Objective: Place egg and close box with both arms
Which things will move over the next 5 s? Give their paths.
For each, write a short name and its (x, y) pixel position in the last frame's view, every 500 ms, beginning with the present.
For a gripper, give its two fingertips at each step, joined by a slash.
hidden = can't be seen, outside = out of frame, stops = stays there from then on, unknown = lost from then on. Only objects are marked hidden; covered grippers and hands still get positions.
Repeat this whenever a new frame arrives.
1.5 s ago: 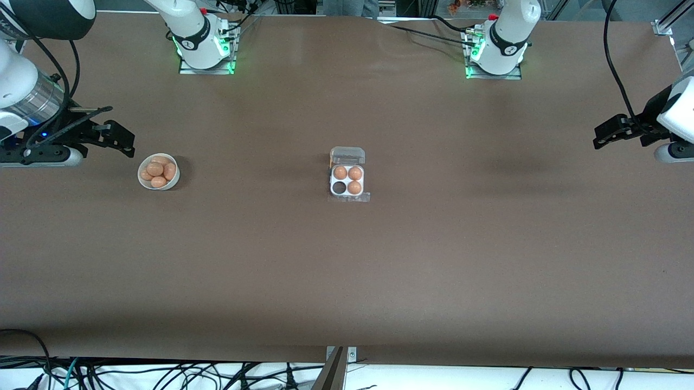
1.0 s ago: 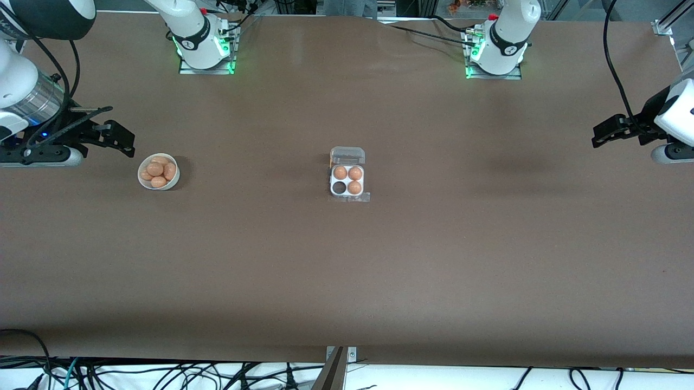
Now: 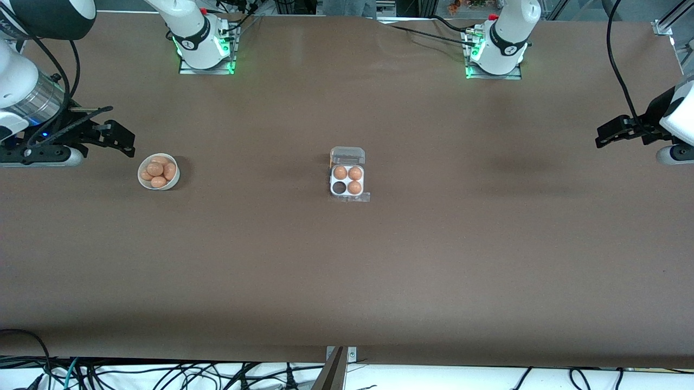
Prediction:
robot's right gripper: (89, 154)/(132, 154) (89, 154)/(132, 154) (89, 154)/(132, 154) (89, 154)/(132, 154) (106, 172)/(147, 171) (130, 183)/(164, 183) (141, 172)/(172, 172) (140, 168)/(170, 169) (143, 169)/(171, 169) (147, 170)/(167, 170) (149, 171)/(163, 170)

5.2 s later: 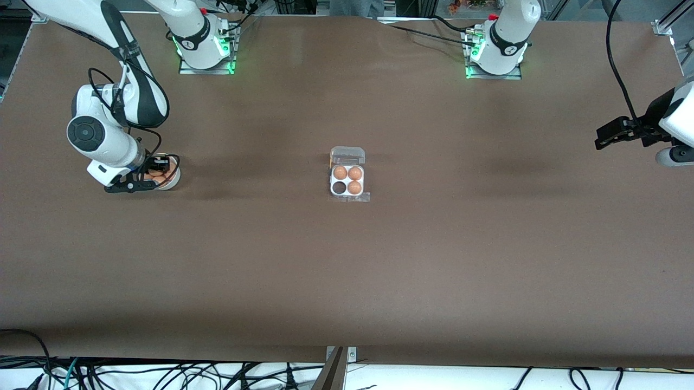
brown egg: (155, 170) hidden hidden hidden hidden hidden (339, 186) stops
robot's right gripper: (148, 171)/(163, 170) (145, 172)/(160, 172) (158, 171)/(174, 170) (233, 171)/(249, 172) (297, 165)/(312, 168) (321, 171)/(335, 175) (329, 181)/(342, 185) (334, 183)/(347, 186) (331, 183)/(349, 187) (320, 191)/(348, 194) (276, 211)/(306, 211)

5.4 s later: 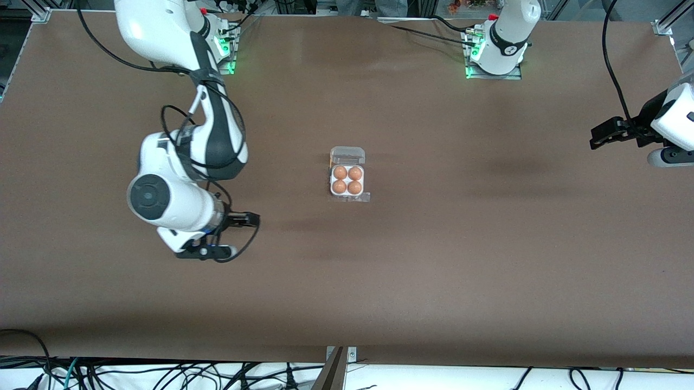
robot's left gripper: (594, 145)/(637, 142) (591, 146)/(634, 143) (585, 152)/(628, 150) (590, 159)/(634, 157) (590, 159)/(634, 157) (591, 159)/(635, 157) (593, 159)/(637, 157) (600, 159)/(646, 156) stops
robot's right gripper: (221, 222)/(254, 223) (179, 217)/(215, 217) (124, 187)/(165, 184) (87, 147)/(130, 145) (95, 149)/(137, 146) stops

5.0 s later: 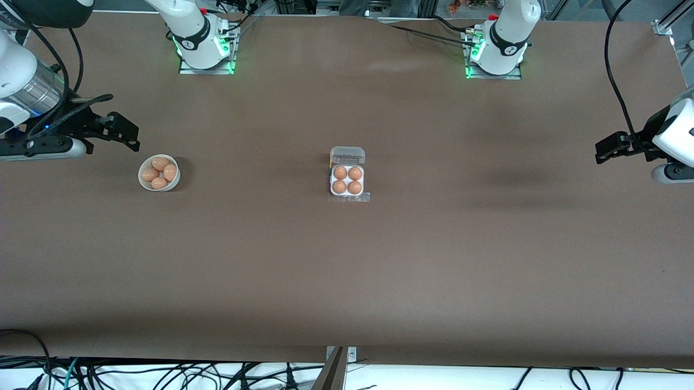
robot's left gripper: (599, 159)/(645, 156) (599, 159)/(645, 156) (555, 145)/(595, 143) (434, 122)/(445, 121) (369, 125)/(369, 125) (355, 128)/(355, 128) (345, 139)/(345, 139) (357, 176)/(358, 176) (415, 192)/(431, 190) (518, 223)/(556, 218) (589, 207)/(634, 204)

